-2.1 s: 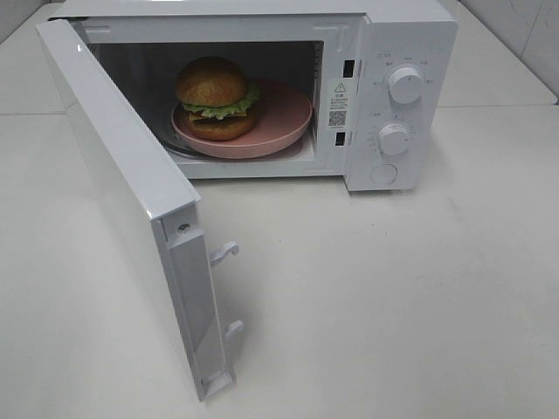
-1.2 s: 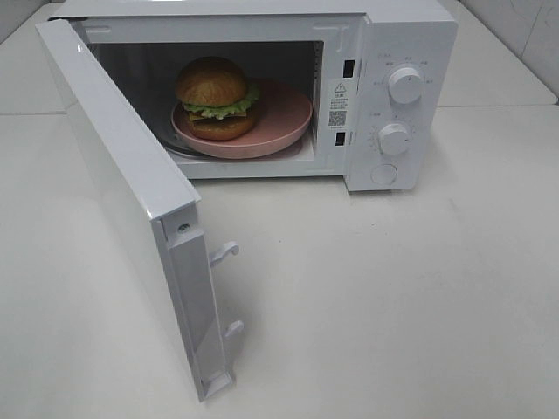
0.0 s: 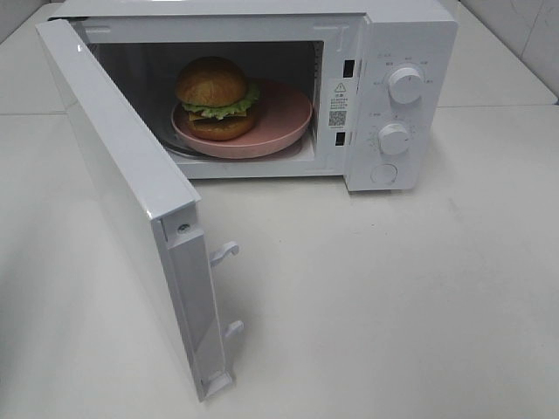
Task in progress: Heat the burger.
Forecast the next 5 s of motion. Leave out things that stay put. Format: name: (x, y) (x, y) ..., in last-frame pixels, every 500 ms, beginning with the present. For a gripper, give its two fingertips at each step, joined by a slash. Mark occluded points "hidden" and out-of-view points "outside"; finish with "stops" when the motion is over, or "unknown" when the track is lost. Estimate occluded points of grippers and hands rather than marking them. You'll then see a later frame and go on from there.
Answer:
white microwave door: (129, 201) (129, 201) (129, 201) (143, 193) (175, 167) (202, 129) (212, 110) stops
left gripper: outside outside outside (54, 145)/(58, 152) (121, 125)/(125, 131) (187, 109)/(191, 114) (254, 91)/(258, 96) (309, 80)/(313, 85) (329, 79)/(333, 83) (313, 94)/(320, 99) (284, 123)/(296, 130)

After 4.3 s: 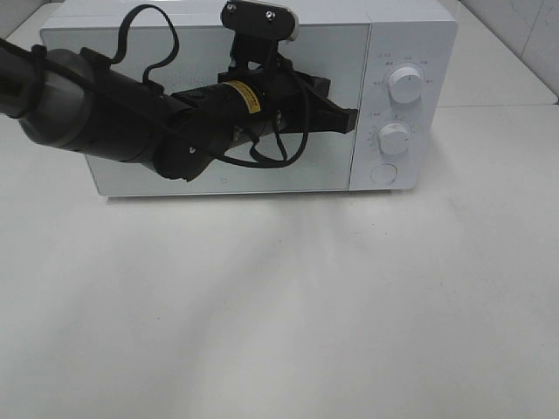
left gripper: (325, 82)/(329, 86) (296, 111)/(305, 117) (266, 141)/(281, 148) outside outside outside outside outside outside outside outside

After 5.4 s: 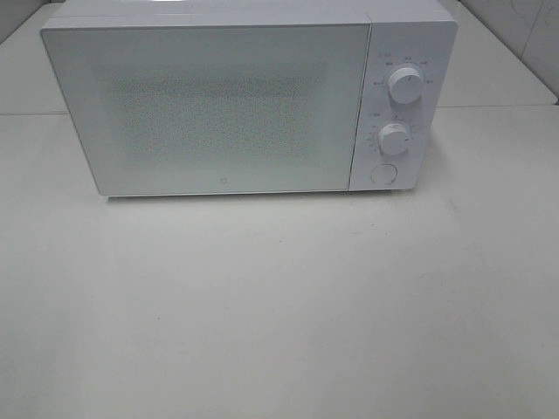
right gripper: outside outside outside outside (514, 93)/(556, 96) (489, 105)/(540, 111) (438, 125)/(496, 134) (406, 155)/(467, 162) (393, 159)/(454, 165) (382, 154)/(441, 159) (374, 135)/(430, 141)

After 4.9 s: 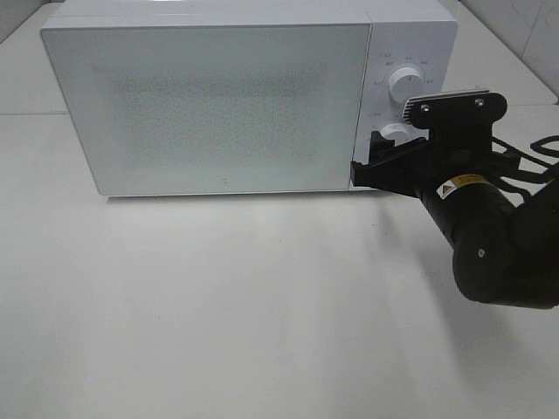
right gripper: (375, 138)/(431, 143) (371, 125)/(425, 130) (366, 132)/(418, 136) (374, 130)/(411, 141) (383, 128)/(404, 147) (391, 126)/(397, 152) (394, 125)/(395, 152) (396, 125)/(393, 153) (397, 125)/(392, 153) (389, 130)/(392, 176) (395, 135)/(414, 192)

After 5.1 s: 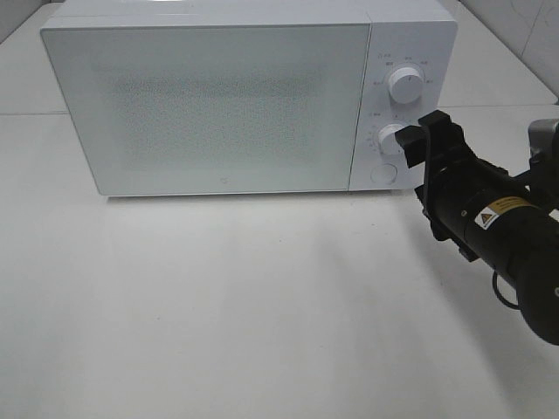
right gripper: (399, 135)/(421, 192) (376, 189)/(416, 168) (392, 234)/(419, 205) (489, 287)/(528, 255) outside outside outside outside outside outside outside

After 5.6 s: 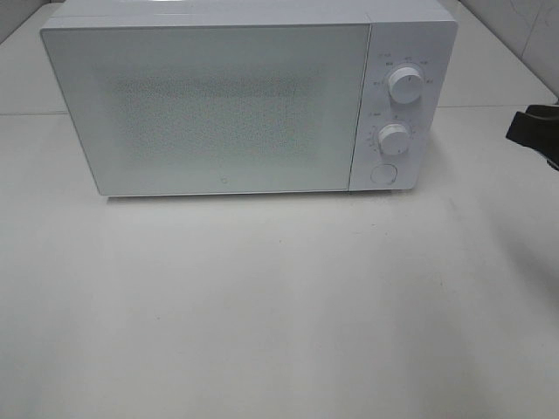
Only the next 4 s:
right gripper: (509, 133)/(518, 118) (508, 158)/(516, 150) (455, 168)/(460, 167) (399, 177)/(400, 182) (392, 174)/(392, 180) (387, 171)/(387, 177) (385, 171)/(385, 177) stops

